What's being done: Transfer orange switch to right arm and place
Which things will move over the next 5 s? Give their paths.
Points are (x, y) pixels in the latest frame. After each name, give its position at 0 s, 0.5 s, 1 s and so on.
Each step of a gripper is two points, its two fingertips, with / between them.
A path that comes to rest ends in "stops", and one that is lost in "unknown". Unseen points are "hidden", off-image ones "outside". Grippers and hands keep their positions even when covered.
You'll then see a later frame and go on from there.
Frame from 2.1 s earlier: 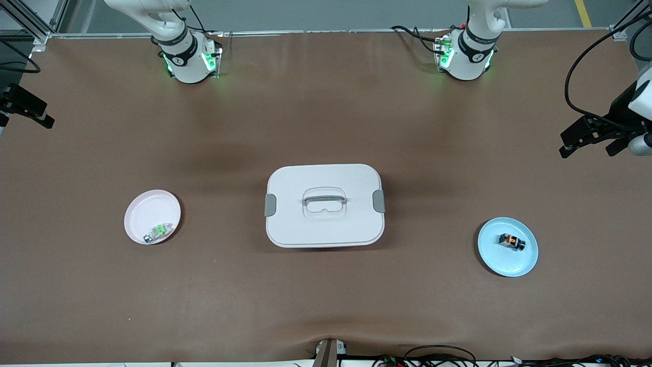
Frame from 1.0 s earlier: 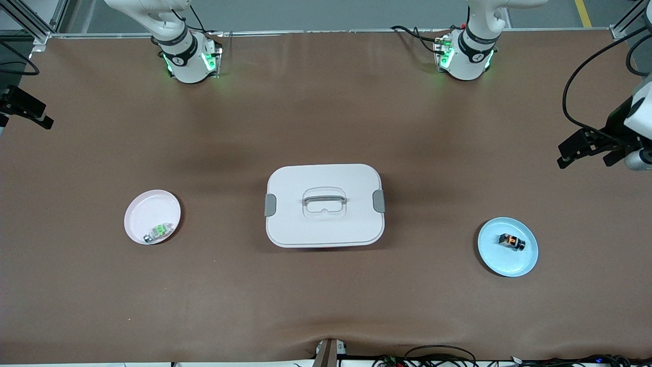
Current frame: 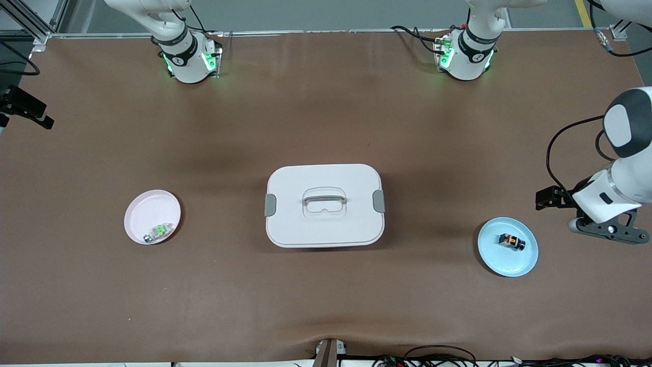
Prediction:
robot's left gripper: (538, 207)/(576, 215) (519, 223)/(551, 234) (515, 224)/(544, 238) (506, 230)/(533, 244) (504, 234)/(532, 247) (504, 235)/(531, 248) (503, 237)/(531, 250) (500, 240)/(526, 252) (498, 242)/(523, 251) (498, 243)/(519, 250) (493, 245)/(514, 253)
robot's right gripper: (8, 123)/(50, 125) (7, 124)/(50, 125) (2, 123)/(47, 125) (4, 125)/(48, 127) (3, 125)/(47, 127) outside/(42, 127) (12, 126)/(55, 128) (15, 126)/(57, 128) (21, 125)/(63, 127) stops

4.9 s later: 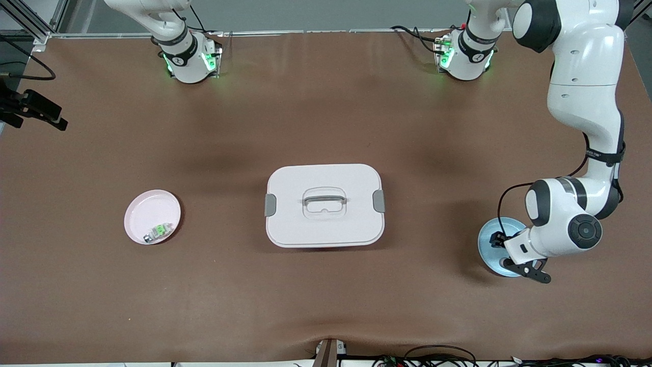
orange and black switch: (511, 242) (509, 243) (506, 245) (494, 249) (465, 236) (422, 213) (368, 181) (317, 156) (292, 149) (276, 147) (277, 148)
robot's left gripper: (494, 245)/(515, 253) (495, 244)/(518, 253) (497, 252)/(519, 248) (495, 260)/(507, 242) (472, 253)/(478, 231) (424, 228)/(426, 202) (371, 194)/(370, 165) (320, 167)/(319, 139) (287, 156)/(288, 130) (280, 160)/(282, 134) (281, 160)/(282, 135)
robot's right gripper: (23, 124)/(64, 126) (25, 124)/(66, 126) (25, 124)/(66, 126) (25, 124)/(65, 126) (23, 124)/(63, 126) (27, 129)/(67, 132) (51, 153)/(88, 155) (77, 153)/(111, 153) (111, 146)/(132, 139) (169, 132)/(187, 123) (195, 123)/(214, 113)

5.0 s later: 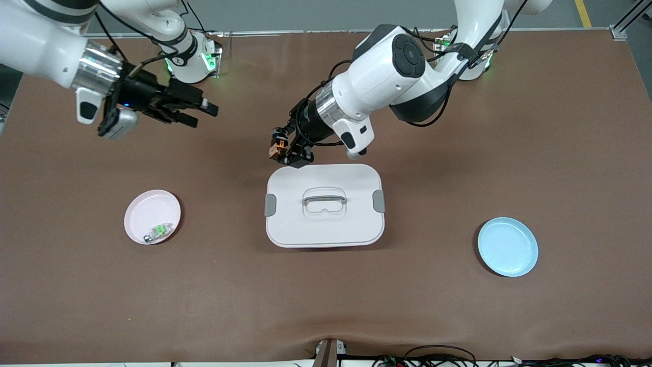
orange and black switch: (277, 148) (278, 150) (279, 151) (279, 149) (278, 148) (277, 148) (277, 147) (277, 149) (276, 151) (265, 162) (226, 174)
robot's left gripper: (281, 160)/(282, 135) (281, 162)/(283, 136) (282, 162)/(283, 137) (282, 162)/(283, 137) (281, 161)/(282, 136) (280, 159)/(281, 133) (279, 158)/(280, 132) (279, 158)/(281, 133) (291, 171)/(291, 136) (314, 171)/(325, 141) (369, 173)/(389, 149)
robot's right gripper: (199, 124)/(218, 113) (252, 132)/(276, 120) (256, 140)/(279, 131) (267, 141)/(290, 132) (274, 148)/(297, 139) (273, 154)/(297, 145) (285, 152)/(296, 148) (285, 152)/(296, 148) (284, 154)/(294, 150) (277, 164)/(288, 159) (226, 180)/(237, 172)

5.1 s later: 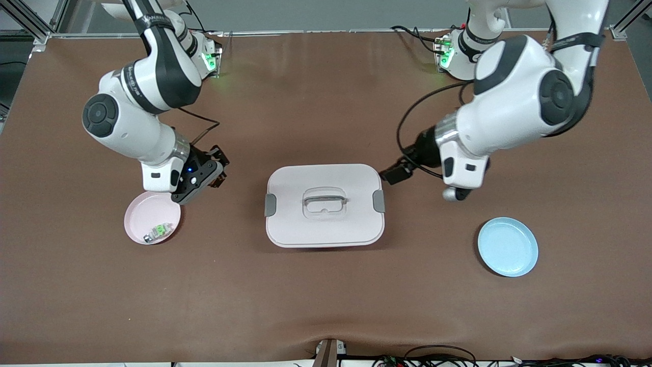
orange and black switch: (216, 176) (185, 189) (168, 197) (151, 205) (144, 208) (146, 205) (148, 203) (153, 203) stops
robot's left gripper: (382, 176)/(404, 154) (451, 197)/(481, 185) (520, 206)/(552, 198) (550, 199)/(586, 195) (560, 192)/(598, 189) (562, 184)/(602, 182) (557, 175)/(597, 174) (558, 154)/(600, 154) (556, 129)/(599, 130) (559, 124)/(602, 125) (562, 124)/(607, 125)
robot's right gripper: (215, 184)/(225, 175) (180, 197)/(188, 186) (154, 210)/(159, 199) (146, 217)/(150, 206) (141, 218)/(144, 208) (147, 213)/(149, 203) (147, 210)/(150, 201) (153, 211)/(155, 202) (153, 214)/(158, 200) (154, 217)/(161, 193) (148, 215)/(155, 188)

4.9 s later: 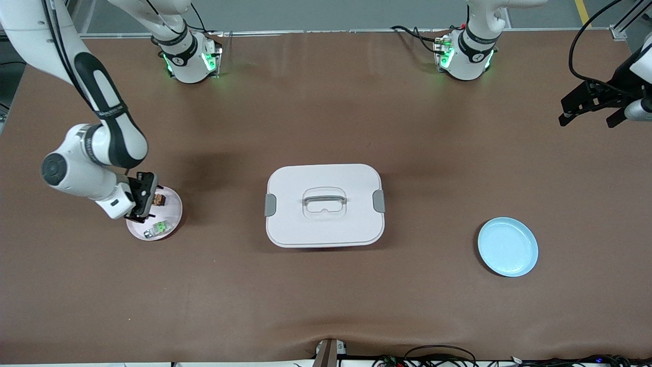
robot's left gripper: (562, 123)/(606, 125) (561, 125)/(605, 127) (557, 122)/(600, 121) (550, 129)/(592, 128) stops
robot's right gripper: (152, 215)/(159, 189) (128, 215)/(140, 187) (112, 205)/(137, 184) (99, 193)/(131, 183) (60, 182)/(95, 174) (34, 177)/(74, 169) (12, 156)/(52, 154) (8, 141)/(48, 140) (11, 138)/(53, 137) (7, 135)/(48, 135) (17, 129)/(60, 127)

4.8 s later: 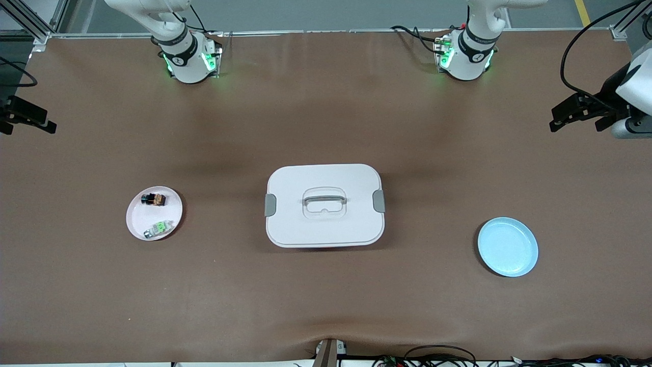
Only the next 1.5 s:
robot's right gripper: (13, 130)/(54, 129) (15, 128)/(58, 127) (2, 120)/(46, 119) (2, 118)/(46, 117)

